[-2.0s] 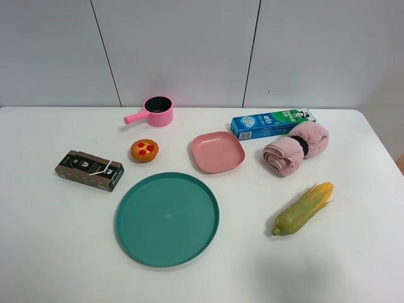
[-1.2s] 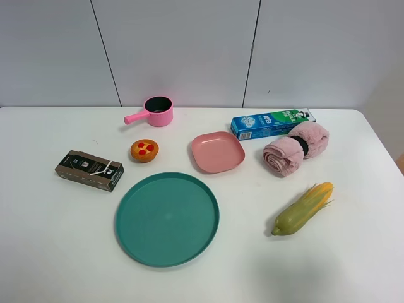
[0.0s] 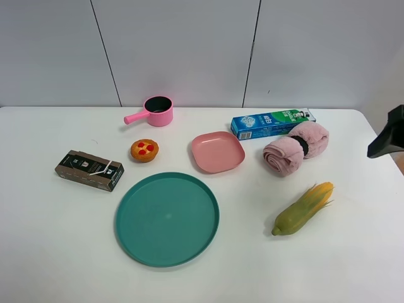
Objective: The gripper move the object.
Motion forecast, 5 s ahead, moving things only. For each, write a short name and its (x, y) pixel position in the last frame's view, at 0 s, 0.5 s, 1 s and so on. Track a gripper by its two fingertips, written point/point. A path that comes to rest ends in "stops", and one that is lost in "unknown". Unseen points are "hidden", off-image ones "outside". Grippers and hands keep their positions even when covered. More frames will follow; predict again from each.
corn cob with green husk: (303, 210) (303, 210) (303, 210) (303, 210) (303, 210) (303, 210) (303, 210) (303, 210) (307, 212) (311, 193) (281, 161)
black robot gripper: (368, 157)/(403, 194) (349, 140)/(398, 179) (343, 151)/(393, 188) (303, 164)/(349, 190) (288, 183)/(334, 207) (294, 197)/(340, 221) (293, 195)/(336, 219) (289, 200)/(330, 223) (291, 210)/(320, 225) (294, 196)/(320, 206) (266, 169)/(293, 170)

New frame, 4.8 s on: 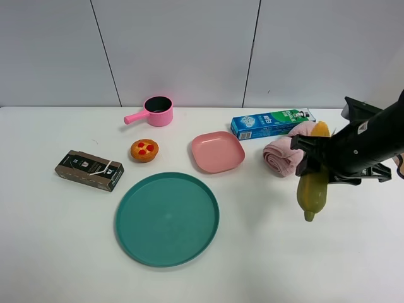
corn cob with green husk: (314, 170) (244, 151) (174, 131) (168, 153) (161, 175) (165, 193) (167, 203) (170, 202) (173, 210) (171, 212) (172, 214)
black robot gripper: (297, 175)/(327, 182) (234, 163)/(256, 157) (170, 151)/(186, 132) (164, 172)/(179, 152) (157, 192)/(172, 172) (162, 210)/(177, 191) (164, 220)/(179, 200) (167, 218)/(180, 199) (170, 225)/(182, 206) (165, 229)/(185, 205) (156, 213)/(183, 186)

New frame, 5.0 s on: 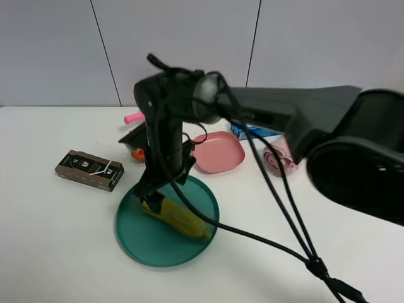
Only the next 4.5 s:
black robot gripper: (156, 213)/(183, 186) (177, 110)/(213, 77) outside outside outside outside outside outside outside outside

